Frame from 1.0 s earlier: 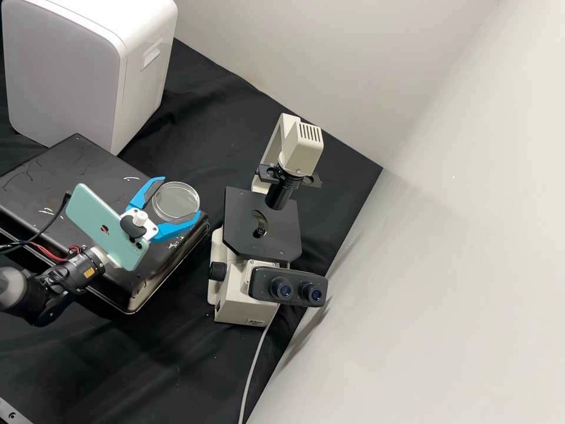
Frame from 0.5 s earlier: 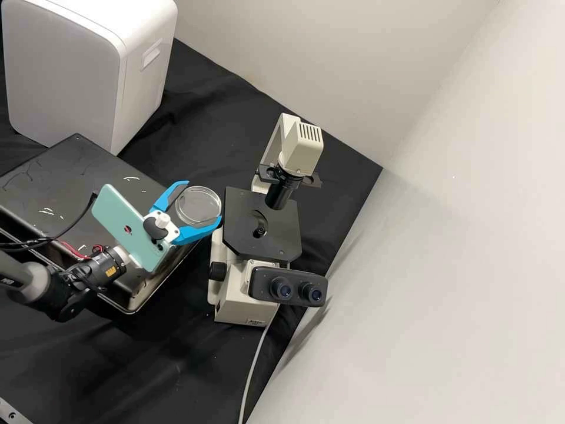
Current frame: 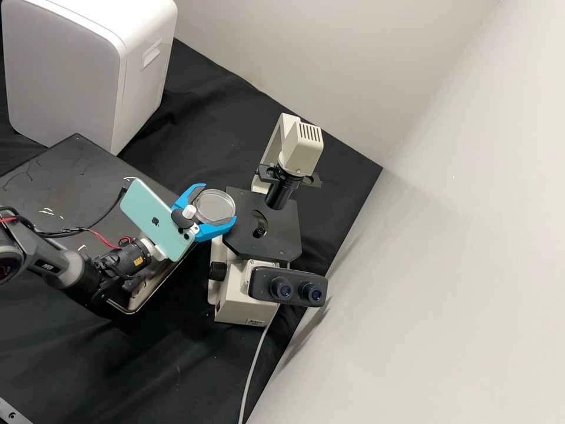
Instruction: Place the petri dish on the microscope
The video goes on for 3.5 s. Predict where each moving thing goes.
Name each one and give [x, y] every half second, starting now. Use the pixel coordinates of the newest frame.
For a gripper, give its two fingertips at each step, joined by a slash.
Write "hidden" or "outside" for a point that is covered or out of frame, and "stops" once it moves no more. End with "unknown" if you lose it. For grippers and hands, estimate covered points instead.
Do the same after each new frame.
clear round petri dish: [214, 208] [227, 213] [240, 216] [254, 210] stops
blue two-finger gripper: [206, 185]/[236, 217] [219, 190]/[248, 222] [232, 192]/[261, 225] [246, 187]/[274, 220] [246, 187]/[275, 220] [244, 187]/[275, 222] [236, 184]/[276, 228] [230, 184]/[275, 232]

